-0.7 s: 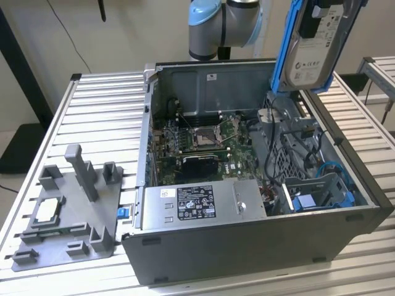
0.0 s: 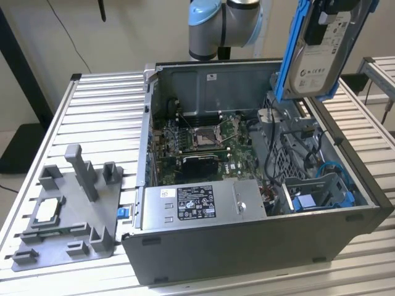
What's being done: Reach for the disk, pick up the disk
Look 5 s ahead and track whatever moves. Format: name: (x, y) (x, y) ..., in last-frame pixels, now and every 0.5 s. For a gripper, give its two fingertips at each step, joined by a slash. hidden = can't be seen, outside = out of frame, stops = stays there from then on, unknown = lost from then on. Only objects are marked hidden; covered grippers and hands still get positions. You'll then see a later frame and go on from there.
hard disk in blue caddy: (323, 41) (327, 48) (332, 57) (337, 66) (341, 75) (344, 81) (346, 88) (349, 94) (352, 101) (358, 110) (364, 120)
black robot gripper: (312, 43)/(308, 36) (317, 49)/(312, 43) (323, 57)/(318, 51) (329, 66)/(323, 60) (334, 75)/(328, 68) (335, 84)/(329, 77) (336, 93)/(331, 86) (338, 102)/(332, 95) (340, 111)/(335, 103) (346, 120)/(341, 112) (353, 130)/(347, 121)

